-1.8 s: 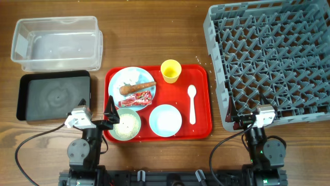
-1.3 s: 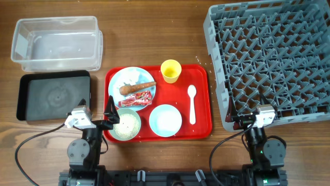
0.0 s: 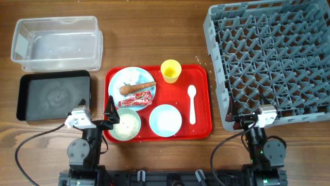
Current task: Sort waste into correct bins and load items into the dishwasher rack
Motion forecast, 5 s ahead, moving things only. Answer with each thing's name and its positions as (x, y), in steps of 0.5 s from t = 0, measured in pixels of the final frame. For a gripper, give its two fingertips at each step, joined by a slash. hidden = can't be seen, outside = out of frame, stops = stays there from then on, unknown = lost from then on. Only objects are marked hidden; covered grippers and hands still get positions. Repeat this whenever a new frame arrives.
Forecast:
flat crumpled white tissue: (124, 80) (124, 80) hidden hidden hidden (127, 74) hidden (80, 60) (77, 61) hidden hidden
robot's left gripper: (84, 100)/(110, 97) (83, 97)/(109, 92) (91, 96)/(117, 90) (98, 73)/(121, 65) (124, 79)/(136, 76) (129, 73)/(129, 73) (84, 46)/(84, 46) (61, 44)/(77, 34) (123, 66)/(137, 63) (132, 73)/(132, 73) (65, 35)/(71, 32)
robot's right gripper: (231, 96)/(259, 94) (234, 92)/(263, 90) (224, 84)/(250, 83) stops

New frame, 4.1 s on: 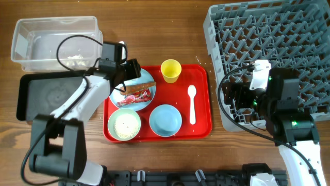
carrot: (137, 88) (137, 88) (137, 88) (137, 88) (136, 89) (136, 89) (133, 84) (79, 94) (54, 101) (48, 106) (48, 105)
robot's left gripper: (126, 71)/(139, 68) (129, 71)/(129, 71) (63, 39)/(75, 31) (99, 53)/(117, 50) (128, 84)/(147, 93) (132, 83)/(138, 87) (130, 78)/(131, 78) (79, 95)/(80, 94) (47, 105)/(48, 103) (51, 88)/(63, 75) (128, 80)/(145, 84)

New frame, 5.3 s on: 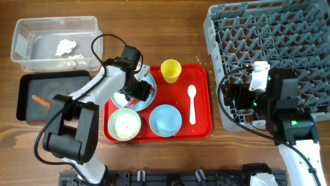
red wrapper: (139, 96) (138, 95) (136, 91) (107, 66) (86, 47) stops
yellow cup: (171, 71) (171, 71) (171, 71) (171, 71) (171, 71) (171, 71) (171, 71) (170, 72) (171, 68) (177, 63) (185, 67)
robot's left gripper: (131, 91)/(147, 96) (134, 94)/(148, 100) (134, 93)/(134, 93) (80, 39)/(81, 39) (68, 39)/(85, 36) (87, 89)/(111, 82) (121, 65)/(143, 64) (156, 67)/(169, 67) (162, 73)/(162, 73) (173, 66)/(173, 66) (183, 71)/(183, 71)
robot's right gripper: (223, 87)/(248, 86) (223, 87)/(248, 86) (223, 87)/(248, 86) (223, 87)/(248, 86) (223, 86)/(248, 85) (220, 88)/(245, 86) (211, 93)/(234, 91) (211, 93)/(234, 92) (215, 94)/(240, 93) (196, 74)/(213, 66) (189, 81)/(193, 69)

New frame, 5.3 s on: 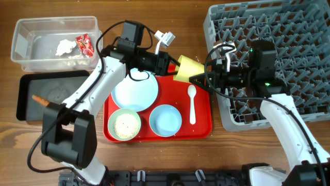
yellow cup: (189, 70) (189, 68) (216, 71) (260, 77) (304, 84) (307, 86) stops
white spoon: (192, 104) (192, 104) (192, 104) (192, 104) (192, 104) (192, 104) (192, 104) (192, 104) (192, 104) (193, 104) (195, 93)
robot's left gripper: (186, 71)/(186, 71) (182, 70)/(185, 70) (142, 56)/(146, 55) (115, 74)/(120, 72) (113, 74)/(118, 73) (113, 75)/(119, 73) (110, 76)/(121, 73) stops
robot's right gripper: (190, 80)/(193, 70) (190, 77)/(194, 69) (197, 74)/(208, 70) (280, 61)/(302, 67) (315, 78)/outside (303, 70)/(321, 87) (213, 64)/(235, 63) (182, 88)/(201, 88) (186, 92)/(203, 92) (191, 92)/(199, 92) (192, 78)/(200, 78)

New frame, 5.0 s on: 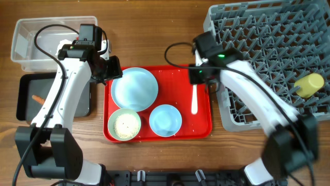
white spoon: (195, 93) (241, 82) hidden hidden (225, 76) hidden (225, 76) (225, 76) (227, 80) stops
light blue bowl: (166, 120) (166, 120) (166, 120) (166, 120) (166, 120) (205, 52) (316, 4) hidden (309, 34) (306, 36) (304, 37)
robot's right gripper: (192, 78)/(200, 78) (234, 66)/(243, 63) (222, 74)/(237, 71) (181, 93)/(194, 86) (174, 115)/(178, 113) (224, 49)/(224, 49) outside outside (292, 31)/(310, 29) (266, 63)/(272, 63) (236, 105)/(238, 105)

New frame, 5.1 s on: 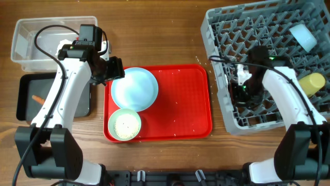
white spoon: (225, 79) (223, 74) (223, 75) (223, 75) hidden (222, 73) (222, 73) (222, 73) hidden (222, 73) (222, 73)
light blue plate: (135, 89) (135, 89) (135, 89) (135, 89) (135, 89) (135, 89) (140, 91) (153, 88) (165, 70) (213, 34) hidden
robot's left gripper: (108, 77)/(124, 74) (108, 77)/(124, 74) (108, 77)/(124, 74) (107, 77)/(124, 73) (86, 81)/(103, 73) (71, 87)/(91, 75) stops
robot's right gripper: (233, 105)/(234, 105) (227, 114)/(229, 114) (229, 118)/(230, 118) (225, 102)/(233, 103) (181, 67)/(194, 63) (152, 90)/(162, 87) (163, 88)/(164, 88) (174, 86)/(180, 86) (183, 76)/(183, 76) (305, 14)/(305, 14) outside

